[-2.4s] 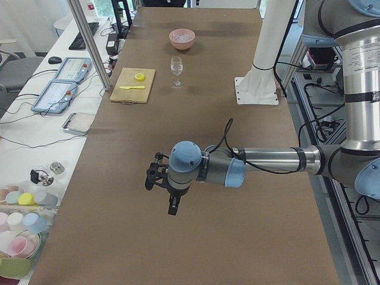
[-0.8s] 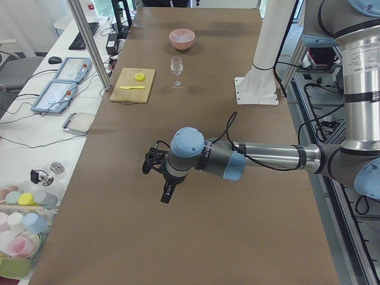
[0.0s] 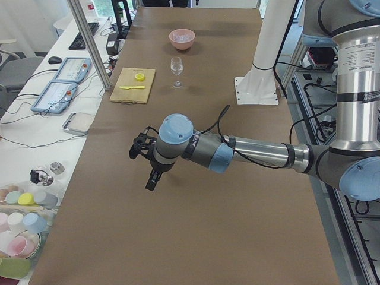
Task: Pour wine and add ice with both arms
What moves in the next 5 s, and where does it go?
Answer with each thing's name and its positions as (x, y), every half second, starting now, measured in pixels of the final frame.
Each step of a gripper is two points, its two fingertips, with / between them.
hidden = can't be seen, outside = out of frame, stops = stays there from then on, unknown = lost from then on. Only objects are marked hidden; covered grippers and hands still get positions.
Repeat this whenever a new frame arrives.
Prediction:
robot's left gripper: (151, 187)/(160, 167) (148, 171)/(158, 152) (153, 155)/(159, 136) (154, 149)/(157, 133) (153, 146)/(157, 131) (159, 146)/(161, 131) (165, 153)/(167, 138) (165, 159)/(168, 145) (162, 163)/(165, 148) (160, 166)/(162, 152) (158, 167)/(160, 153)

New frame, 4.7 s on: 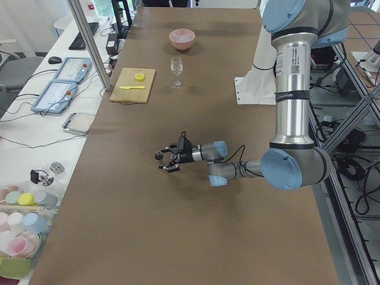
steel jigger: (160, 162) (160, 162) (160, 162) (160, 162) (160, 162) (160, 162) (159, 162) (159, 162) (159, 147) (158, 127) (160, 109)
robot's left gripper: (159, 167)/(161, 152) (158, 166)/(160, 152) (158, 169)/(161, 155) (159, 169)/(161, 155) (158, 169)/(161, 155) (157, 169)/(160, 156) (156, 167)/(158, 160) (156, 165)/(157, 162) (156, 159)/(156, 156) (153, 136)/(155, 133) (155, 114)/(157, 112)

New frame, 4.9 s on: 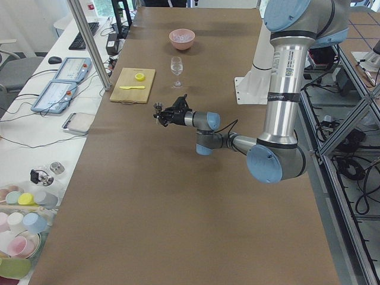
steel jigger: (158, 113) (165, 98) (174, 86) (177, 76) (179, 68) (179, 67) (178, 65) stops
robot's left gripper: (154, 116)/(156, 114) (162, 103)/(164, 101) (171, 88)/(174, 86) (176, 79)/(180, 78) (178, 70)/(181, 69) (177, 68)/(180, 67) stops

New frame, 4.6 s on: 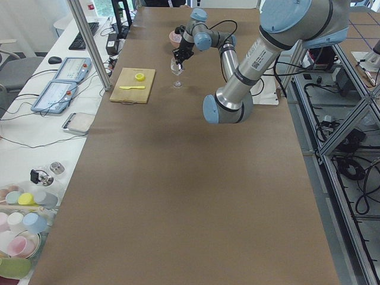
steel jigger: (179, 62) (179, 64) (179, 66) (179, 67) (179, 67) (179, 65) (180, 64) (180, 63) (175, 64) (170, 65) (161, 77)
robot's left gripper: (177, 65)/(180, 65) (177, 66)/(180, 66) (177, 68)/(180, 69) (176, 68)/(179, 69) (177, 67)/(180, 68) (178, 65)/(181, 66) (177, 64)/(180, 65) (177, 64)/(180, 65) (175, 62)/(178, 63) (166, 64)/(169, 64) (158, 77)/(162, 77)

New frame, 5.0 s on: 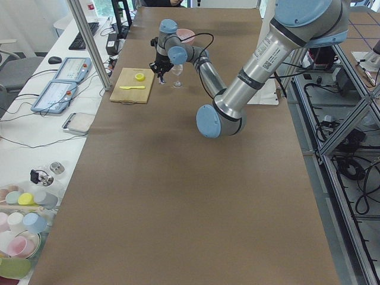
steel jigger: (161, 77) (156, 89) (150, 101) (146, 114) (143, 130) (141, 149) (144, 154) (148, 157) (153, 156) (157, 147) (160, 137)
robot's left gripper: (158, 78)/(162, 77) (155, 87)/(158, 86) (147, 104)/(150, 102) (146, 119)/(149, 116) (141, 135)/(143, 132) (141, 157)/(142, 153) (139, 164)/(139, 160) (147, 161)/(147, 157) (152, 161)/(152, 158) (154, 153)/(154, 150) (157, 140)/(157, 137)

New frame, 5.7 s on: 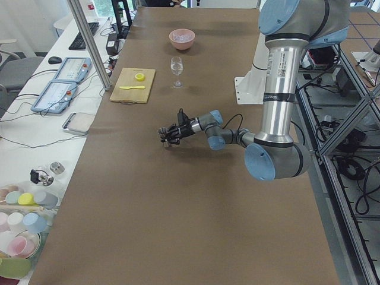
robot's left gripper: (161, 141)/(161, 138) (162, 142)/(162, 139) (162, 144)/(162, 137) (164, 146)/(164, 134) (164, 138)/(166, 126) (167, 132)/(169, 121) (166, 125)/(170, 114) (157, 133)/(165, 122) (149, 154)/(160, 141) (159, 195)/(171, 180) (172, 215)/(179, 195)
robot's right gripper: (199, 7)/(198, 2) (199, 7)/(198, 2) (199, 7)/(198, 2) (199, 7)/(198, 2) (199, 7)/(198, 2) (198, 7)/(198, 2) (197, 6)/(196, 2) (195, 5)/(193, 0) stops

